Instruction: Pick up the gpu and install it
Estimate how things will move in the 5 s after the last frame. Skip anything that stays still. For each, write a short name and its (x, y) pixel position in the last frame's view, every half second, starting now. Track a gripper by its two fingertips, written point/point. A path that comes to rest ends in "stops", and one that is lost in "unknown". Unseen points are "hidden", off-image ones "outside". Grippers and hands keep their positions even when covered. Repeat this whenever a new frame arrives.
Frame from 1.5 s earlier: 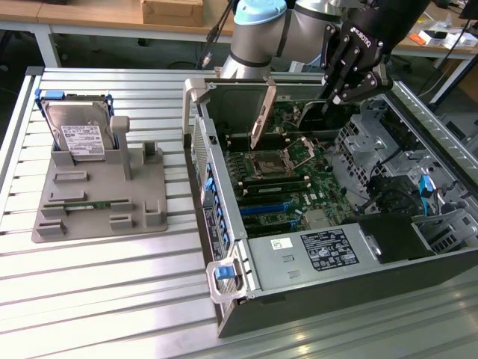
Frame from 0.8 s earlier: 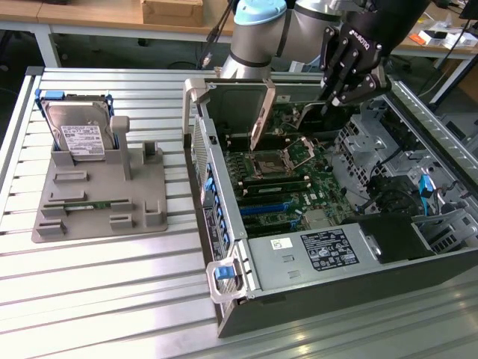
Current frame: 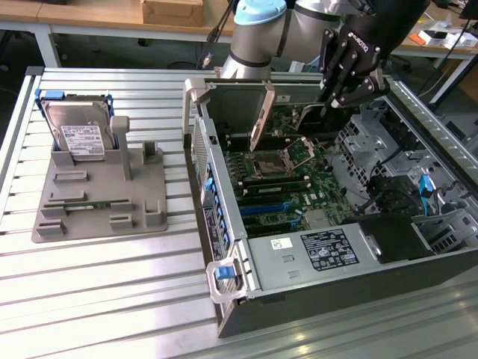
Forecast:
graphics card with metal bracket: (303, 118) (303, 119) (303, 120) (302, 120) (302, 121) (301, 122) (301, 123) (300, 124) (300, 125) stops
gripper: (321, 107)/(326, 115) (321, 108)/(325, 116) (320, 109)/(325, 117) (320, 110)/(324, 117) (319, 111)/(324, 118) (319, 112)/(324, 119) (318, 113)/(323, 120) (318, 113)/(323, 121) (318, 114)/(323, 121) (318, 115)/(322, 122) (316, 118)/(321, 125)

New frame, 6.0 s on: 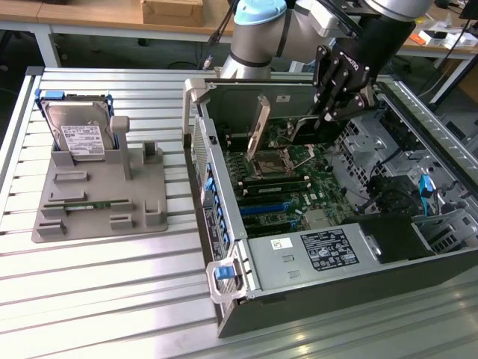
graphics card with metal bracket: (297, 130) (296, 132) (296, 134) (295, 135) (294, 137) (293, 139) (292, 141) (291, 143) (291, 144) stops
gripper: (315, 120)/(320, 127) (314, 121)/(319, 129) (313, 124)/(318, 132) (312, 126)/(317, 134) (311, 129)/(316, 136) (310, 131)/(315, 138) (310, 132)/(314, 140) (309, 134)/(313, 142) (308, 136)/(312, 143) stops

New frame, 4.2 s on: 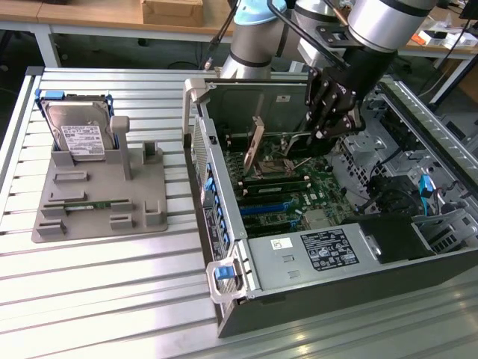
graphics card with metal bracket: (291, 145) (290, 146) (289, 148) (288, 149) (288, 151) (287, 153) (286, 155) (285, 157) (285, 158) (283, 162) (283, 164)
gripper: (308, 136)/(312, 144) (307, 138)/(311, 145) (306, 139)/(311, 147) (306, 141)/(310, 148) (305, 142)/(309, 150) (304, 144)/(308, 152) (303, 146)/(307, 154) (303, 148)/(307, 155) (302, 150)/(306, 157) (301, 154)/(305, 161) (300, 156)/(304, 163)

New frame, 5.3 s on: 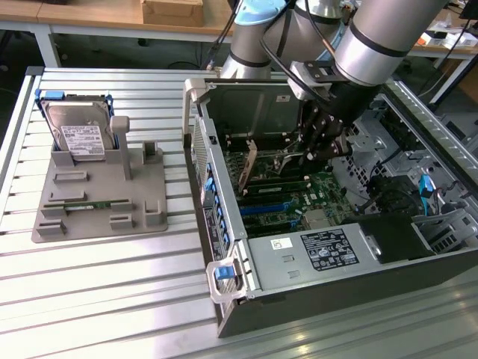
graphics card with metal bracket: (282, 165) (282, 166) (282, 168) (281, 170) (281, 173) (279, 175) (277, 177) (276, 179) (274, 181) (270, 183) (269, 184)
gripper: (300, 157)/(304, 164) (300, 157)/(304, 165) (300, 160)/(304, 168) (300, 163)/(304, 170) (300, 165)/(304, 172) (298, 167)/(302, 174) (296, 170)/(300, 177) (294, 172)/(298, 180) (292, 174)/(295, 182) (288, 176)/(292, 184) (288, 177)/(291, 185)

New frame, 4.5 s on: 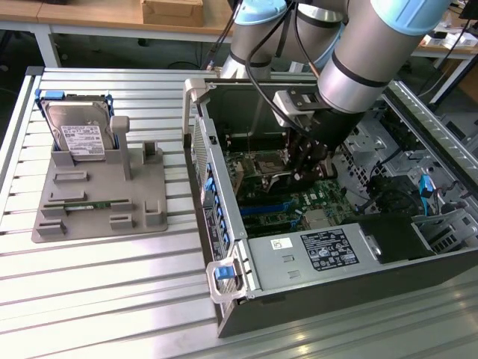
graphics card with metal bracket: (270, 183) (269, 184) (268, 185) (266, 186) (265, 188) (264, 189) (262, 190) (261, 192) stops
gripper: (288, 176)/(292, 184) (288, 177)/(291, 185) (286, 178)/(289, 186) (285, 180)/(288, 187) (284, 180)/(287, 188) (282, 181)/(285, 189) (281, 183)/(284, 191) (279, 184)/(283, 192) stops

